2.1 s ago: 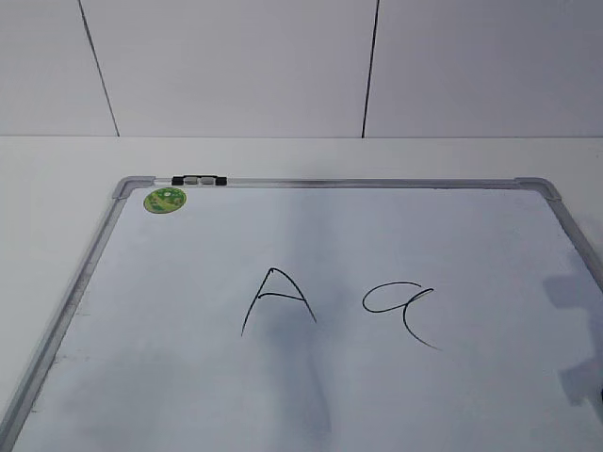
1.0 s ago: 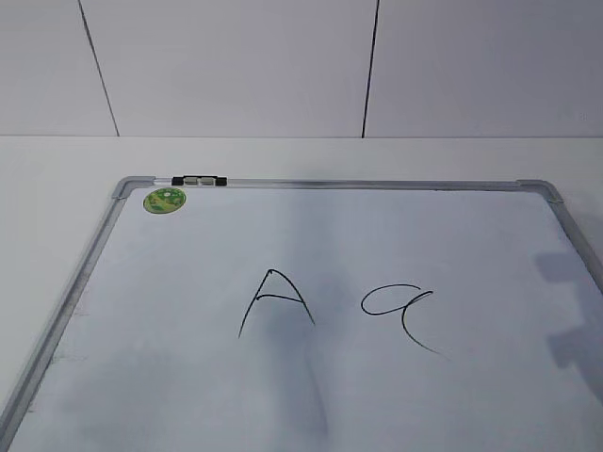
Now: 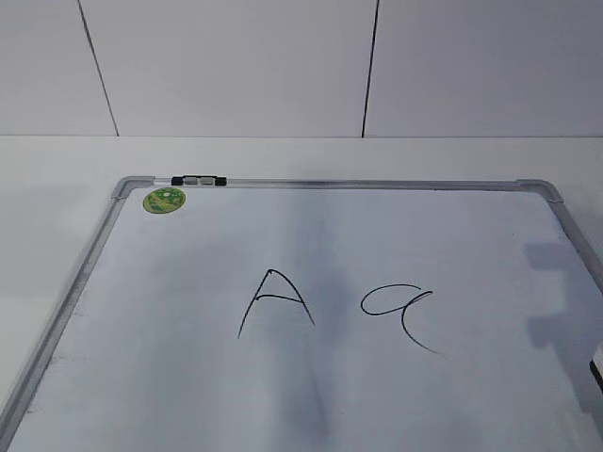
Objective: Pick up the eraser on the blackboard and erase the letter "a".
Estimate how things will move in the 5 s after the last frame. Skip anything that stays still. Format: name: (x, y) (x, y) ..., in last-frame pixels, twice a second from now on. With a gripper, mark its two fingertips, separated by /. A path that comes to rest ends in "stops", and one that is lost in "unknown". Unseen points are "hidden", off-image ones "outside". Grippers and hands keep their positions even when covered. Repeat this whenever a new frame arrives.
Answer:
white eraser with black felt: (601, 377) (601, 377) (601, 377) (601, 377) (601, 377) (601, 377) (601, 377) (601, 377) (601, 378) (579, 367) (552, 347)
robot's left gripper: outside (19, 259)/(52, 258) (65, 289)/(93, 287) (75, 283)/(101, 281) (84, 282)/(109, 280) (78, 279)/(102, 276) (82, 283)/(105, 279) (87, 297)/(105, 294) (95, 294)/(99, 293) stops
robot's right gripper: outside outside outside outside outside outside outside outside outside (583, 407)/outside (519, 315)/(569, 329)

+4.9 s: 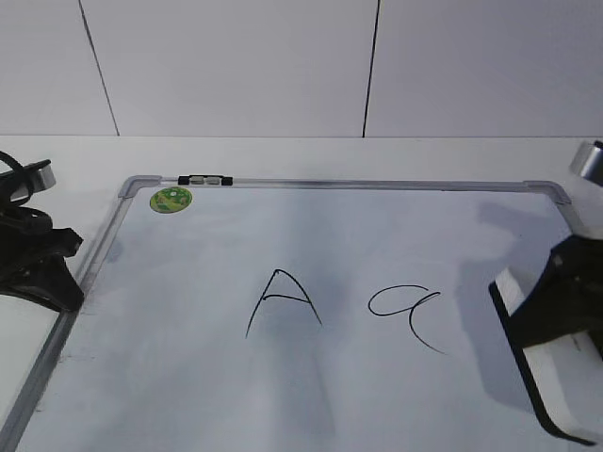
white eraser with black felt: (556, 356) (540, 320) (460, 303) (450, 307) (440, 310) (430, 313) (421, 315) (414, 312) (413, 312) (408, 314) (398, 318)
robot's right gripper: (525, 342)/(577, 356) (506, 303)/(560, 312) (425, 293)/(477, 285) (394, 292)/(443, 281) (393, 292)/(441, 278) (396, 309)/(441, 291) (391, 297)/(433, 275) (383, 314)/(423, 289) (381, 314)/(421, 290) (378, 308)/(417, 284) (373, 315)/(411, 290)

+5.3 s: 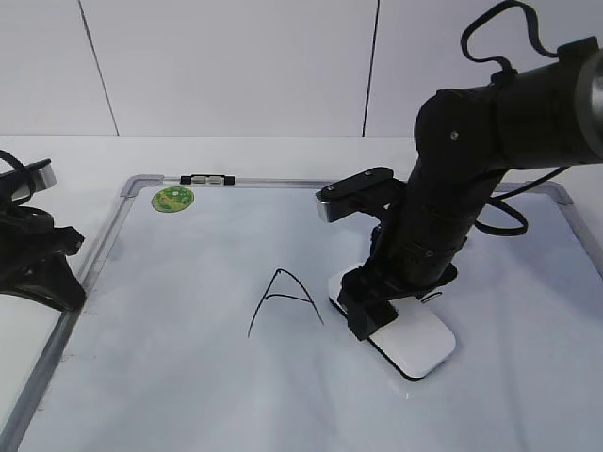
white eraser with black felt: (392, 321) (398, 309) (403, 297) (384, 304) (399, 291) (418, 280) (402, 298) (388, 310) (429, 302) (410, 315) (424, 305)
robot's right gripper: (359, 330)/(395, 302) (393, 292)/(431, 264) (391, 289)/(431, 264) (344, 319)/(383, 290) (366, 298)/(406, 274) (395, 290)/(437, 274) (373, 311)/(414, 287) (355, 326)/(396, 299) (405, 306)/(449, 287) (387, 317)/(430, 294) (371, 325)/(413, 300)

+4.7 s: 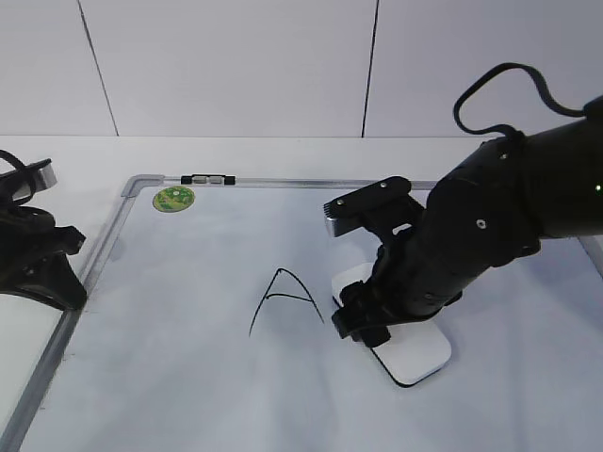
white eraser with black felt: (391, 323) (439, 296) (397, 316) (418, 315) (450, 305) (415, 304) (425, 292) (410, 301) (402, 315) (475, 306) (443, 280)
robot's right gripper: (359, 335)/(400, 307) (410, 302)/(454, 285) (370, 324)/(411, 298) (381, 336)/(424, 314) (419, 317)/(465, 301) (371, 321)/(414, 296) (403, 296)/(447, 278) (375, 316)/(418, 294) (370, 332)/(414, 310) (445, 317)/(495, 303) (420, 295)/(467, 282)

